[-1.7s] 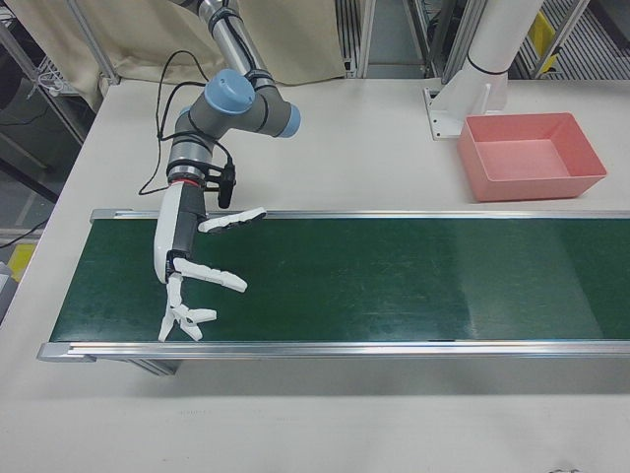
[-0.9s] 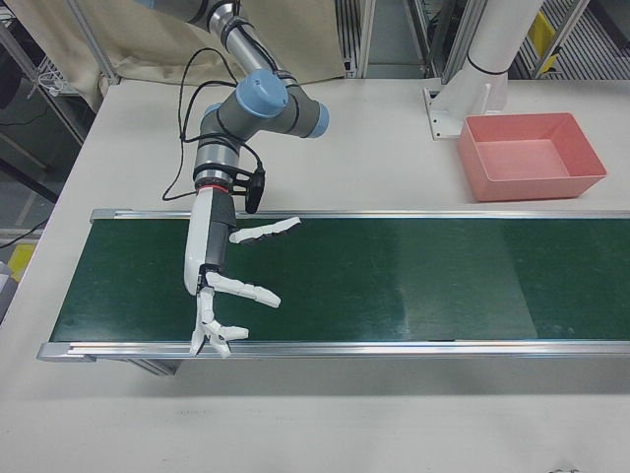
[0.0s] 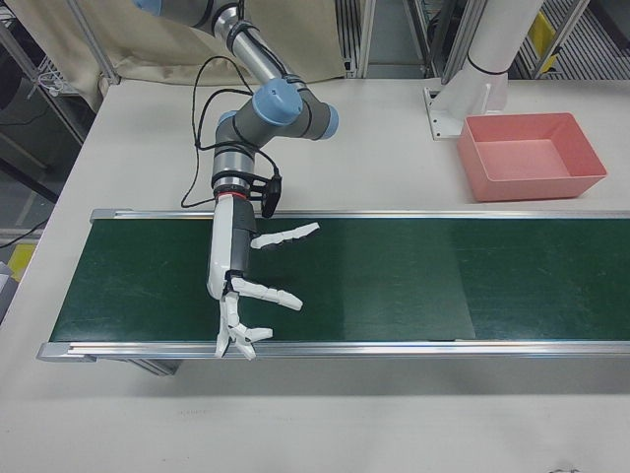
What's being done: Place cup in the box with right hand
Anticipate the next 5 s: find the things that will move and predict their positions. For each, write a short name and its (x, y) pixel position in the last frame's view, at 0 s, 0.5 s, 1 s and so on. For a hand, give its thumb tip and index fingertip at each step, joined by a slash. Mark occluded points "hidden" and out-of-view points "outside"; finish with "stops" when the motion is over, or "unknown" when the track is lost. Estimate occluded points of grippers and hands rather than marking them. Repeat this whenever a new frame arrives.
blue plastic cup: hidden hidden hidden hidden hidden hidden hidden (609, 269) (578, 269) (542, 269) (505, 268)
white five-fingered robot hand: (318, 226)/(301, 306) (323, 226)/(307, 305) (328, 227)/(312, 305) (331, 227)/(316, 305) (335, 228)/(320, 305) (339, 227)/(323, 308) (342, 227)/(326, 312) (346, 227)/(329, 316) (354, 225)/(339, 313) (359, 224)/(345, 312) (359, 223)/(345, 313)

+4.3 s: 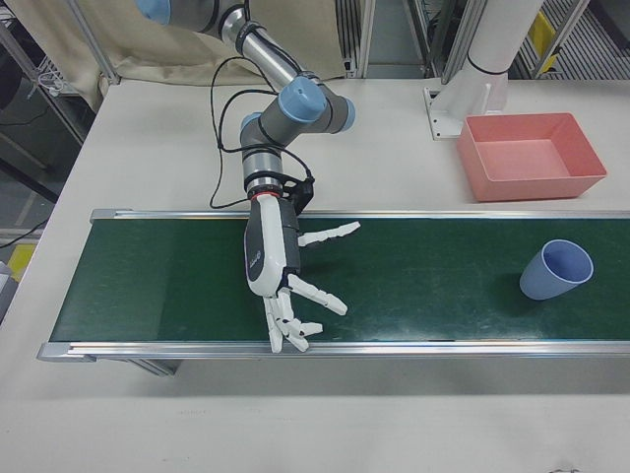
blue plastic cup: (556, 269) (520, 269) (483, 268) (444, 268) (404, 268) (368, 268) (339, 267) (327, 265) (351, 234) (444, 147) (498, 109)
white five-fingered robot hand: (359, 225)/(345, 311) (359, 224)/(345, 312) (359, 223)/(346, 313) (359, 225)/(346, 313) (359, 228)/(346, 312) (358, 229)/(345, 310) (353, 227)/(340, 307) (353, 236)/(335, 305) (378, 208)/(364, 271) (462, 119)/(470, 178) (509, 80)/(526, 136)

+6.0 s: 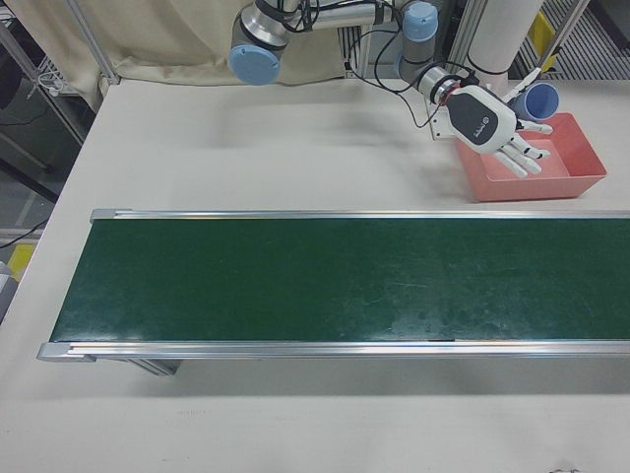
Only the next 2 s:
blue plastic cup: (532, 104) (554, 132) (560, 144) (561, 151) (562, 157)
white five-fingered robot hand: (539, 70)/(551, 130) (550, 83)/(567, 135) (507, 94)/(521, 154) (448, 106)/(455, 178) (408, 113)/(411, 194)

